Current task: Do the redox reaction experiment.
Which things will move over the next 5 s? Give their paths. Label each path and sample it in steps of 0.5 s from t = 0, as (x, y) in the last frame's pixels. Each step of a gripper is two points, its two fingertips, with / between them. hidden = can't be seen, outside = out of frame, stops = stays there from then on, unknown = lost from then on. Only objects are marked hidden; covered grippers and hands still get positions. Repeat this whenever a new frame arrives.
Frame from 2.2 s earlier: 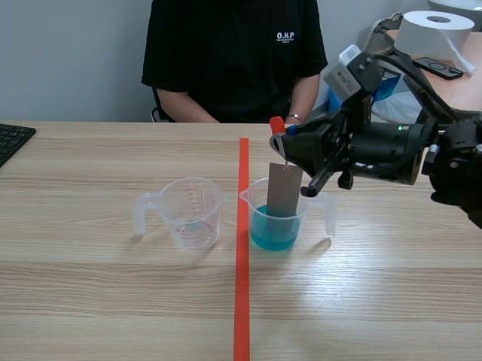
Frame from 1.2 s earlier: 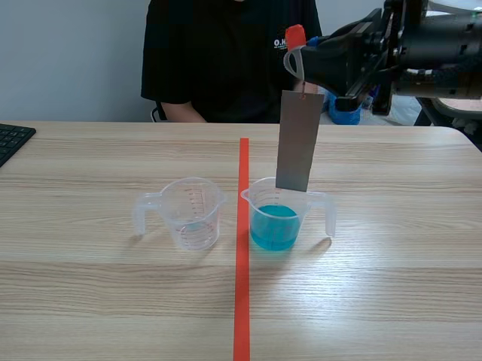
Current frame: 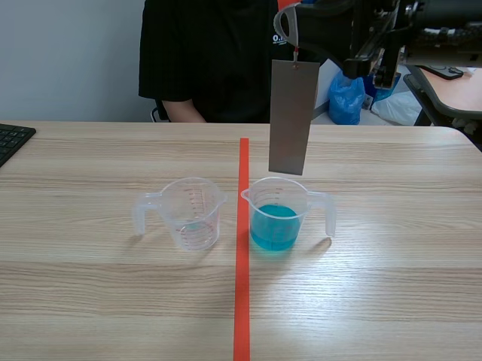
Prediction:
robot's left gripper: outside (11, 267)/(11, 267) (104, 191)/(104, 191) (185, 182)/(185, 182) (217, 163)/(217, 163) (248, 153)/(248, 153) (250, 155)/(250, 155) (250, 155)/(250, 155) (250, 155)/(250, 155) (250, 155)/(250, 155) (225, 158)/(225, 158)

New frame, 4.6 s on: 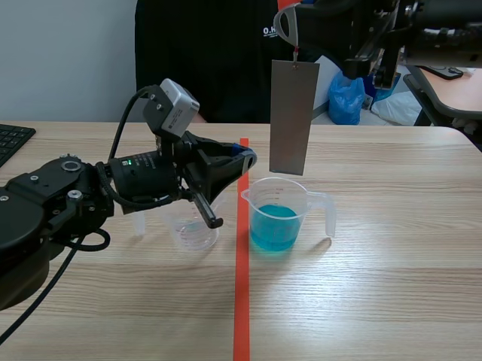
metal plate with red clip: (292, 102) (292, 102) (292, 102) (292, 102) (285, 99) (258, 88) (208, 90) (166, 97) (163, 104) (173, 124) (183, 154)
robot's left gripper: (249, 154)/(249, 154) (209, 159)/(209, 159) (63, 200)/(63, 200) outside outside outside stops
robot's right gripper: (284, 22)/(285, 21) (284, 22)/(285, 22) (284, 22)/(285, 21) (284, 22)/(285, 22) (281, 22)/(282, 21) (252, 3)/(253, 3) (188, 5)/(190, 4) (125, 9)/(127, 8) (131, 29)/(133, 28) (147, 61)/(148, 60) (157, 105)/(158, 104)

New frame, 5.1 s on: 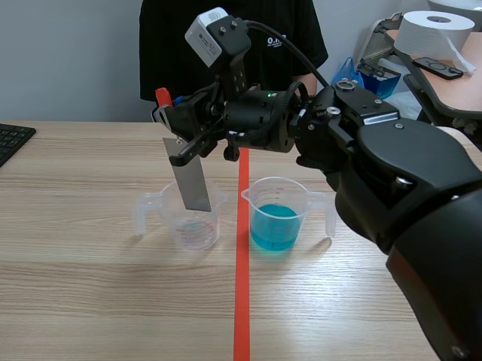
metal plate with red clip: (185, 161) (190, 170) (188, 183) (178, 205) (173, 215) stops
robot's right gripper: (161, 113)/(163, 112) (169, 126)/(170, 125) (169, 138)/(177, 131) (115, 173)/(159, 128) (84, 162)/(136, 117) (182, 163)/(235, 107) (313, 237)/(352, 172) (349, 231)/(388, 166) (351, 244)/(389, 178) (351, 243)/(389, 177) (353, 251)/(390, 181)

